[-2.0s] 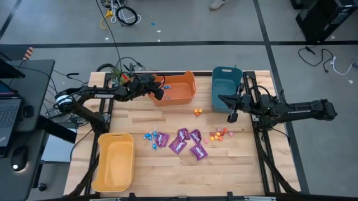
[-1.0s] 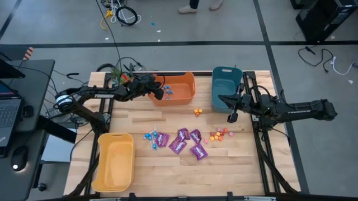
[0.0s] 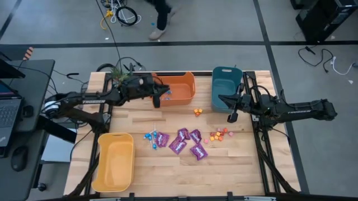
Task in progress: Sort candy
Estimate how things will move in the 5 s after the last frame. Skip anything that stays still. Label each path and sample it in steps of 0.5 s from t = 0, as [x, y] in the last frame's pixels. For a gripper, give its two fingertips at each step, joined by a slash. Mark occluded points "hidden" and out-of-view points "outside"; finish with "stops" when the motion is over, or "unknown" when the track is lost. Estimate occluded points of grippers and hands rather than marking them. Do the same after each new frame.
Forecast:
blue lollipop: [150, 133] hidden hidden [150, 133] [150, 133] [150, 133] [150, 133] [150, 133] [142, 134] stops
blue lollipop: [150, 140] [150, 140] [150, 140] [150, 140] [150, 140] [150, 140] [150, 140] [150, 140] [149, 134] [149, 130] [149, 128]
robot's left gripper: [169, 86]/[170, 89] [161, 126]/[160, 129] [149, 125]/[150, 127] [153, 121]/[155, 123] [153, 123]/[154, 125] [154, 124]/[156, 126] [154, 125]/[157, 127] [154, 125]/[157, 127] [155, 125]/[155, 126] [157, 124]/[157, 124] [160, 121]/[160, 121]

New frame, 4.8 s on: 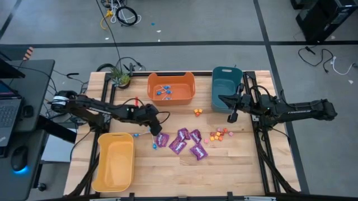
blue lollipop: [149, 128] hidden hidden [139, 118] stops
blue lollipop: hidden hidden hidden [167, 97] [164, 85] [163, 82] [165, 81] [169, 83] [174, 87] [177, 90] [176, 93]
robot's left gripper: [159, 122]/[159, 122] [164, 118]/[164, 118] [171, 109]/[171, 109] [170, 92]/[170, 92] [166, 79]/[166, 79] [164, 73]/[164, 73] [168, 73]/[168, 73] [172, 74]/[172, 74] [176, 78]/[176, 78] [179, 84]/[179, 84] [179, 88]/[179, 88]

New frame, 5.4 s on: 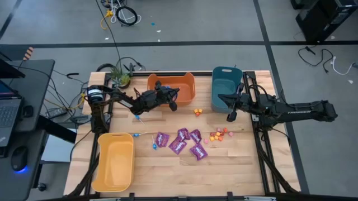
orange plastic bin: [171, 89] [171, 90] [171, 90] [171, 90] [171, 90] [171, 90] [171, 90] [169, 91] [166, 91] [163, 91] [162, 91]
blue lollipop: hidden hidden hidden hidden hidden [180, 98] [180, 98] [178, 98] [174, 96] [170, 95] [169, 95]
robot's left gripper: [179, 89]/[179, 89] [179, 89]/[179, 89] [178, 89]/[179, 89] [178, 89]/[179, 89] [178, 89]/[179, 89] [177, 87]/[179, 89] [178, 84]/[180, 86] [185, 99]/[185, 101] [183, 113]/[184, 115] [186, 113]/[186, 115] [183, 121]/[182, 123]

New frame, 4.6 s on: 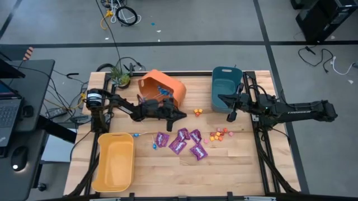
blue lollipop: [163, 94] [163, 94] [163, 94] [163, 94] [163, 94] [163, 94] [163, 94] [163, 95] [162, 97] [161, 99] [160, 102]
blue lollipop: [161, 92] [161, 92] [161, 92] [161, 92] [161, 92] [161, 92] [161, 92] [161, 93] [158, 95] [156, 98] [155, 100]
robot's left gripper: [187, 115]/[187, 116] [182, 121]/[181, 123] [168, 116]/[167, 117] [157, 103]/[157, 103] [164, 84]/[164, 84] [161, 75]/[161, 75] [161, 77]/[161, 77] [161, 80]/[161, 81] [160, 80]/[160, 80] [158, 76]/[158, 76] [158, 77]/[158, 77]
robot's right gripper: [218, 96]/[218, 96] [218, 94]/[218, 94] [209, 97]/[209, 97] [196, 95]/[196, 95] [183, 102]/[185, 99] [174, 108]/[177, 101] [176, 103]/[180, 97] [179, 97]/[182, 93] [181, 92]/[182, 91] [181, 90]/[181, 90] [180, 86]/[180, 86]

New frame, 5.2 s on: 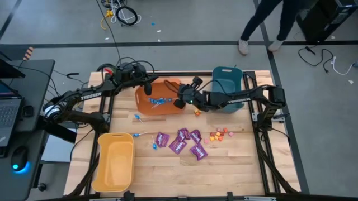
orange plastic bin: [160, 97] [162, 97] [164, 96] [165, 92] [166, 91] [168, 90] [169, 89] stops
blue lollipop: [169, 100] [170, 100] [173, 101] [174, 101] [176, 100] [177, 99] [172, 98] [167, 92] [167, 89] stops
blue lollipop: [160, 103] [160, 103] [161, 104] [162, 102] [163, 101] [164, 100] [168, 99] [167, 96] stops
blue lollipop: [154, 101] [154, 102] [155, 103] [156, 100] [157, 100] [158, 99] [161, 98] [160, 94] stops
robot's left gripper: [158, 77]/[158, 77] [158, 77]/[158, 78] [157, 69]/[157, 69] [156, 64]/[156, 64] [154, 62]/[154, 62] [153, 61]/[153, 61] [153, 61]/[153, 61] [160, 73]/[160, 73] [155, 86]/[155, 86] [144, 107]/[144, 107] [138, 102]/[138, 102]
robot's right gripper: [180, 85]/[180, 85] [182, 81]/[182, 81] [183, 80]/[183, 80] [185, 80]/[185, 80] [186, 77]/[186, 77] [187, 75]/[187, 75] [186, 74]/[187, 73] [188, 72]/[190, 69] [192, 77]/[193, 74] [193, 86]/[195, 83] [197, 89]/[198, 86]

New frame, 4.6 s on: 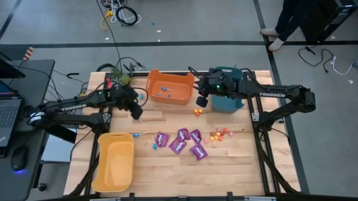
robot's left gripper: [140, 107]/[140, 107] [139, 102]/[139, 102] [138, 101]/[141, 103] [140, 103]/[143, 105] [140, 102]/[144, 104] [139, 100]/[143, 101] [140, 98]/[144, 99] [139, 99]/[143, 100] [139, 98]/[143, 99] [140, 99]/[144, 100] [141, 101]/[145, 102]
robot's right gripper: [193, 87]/[194, 84] [200, 89]/[201, 86] [207, 91]/[209, 88] stops

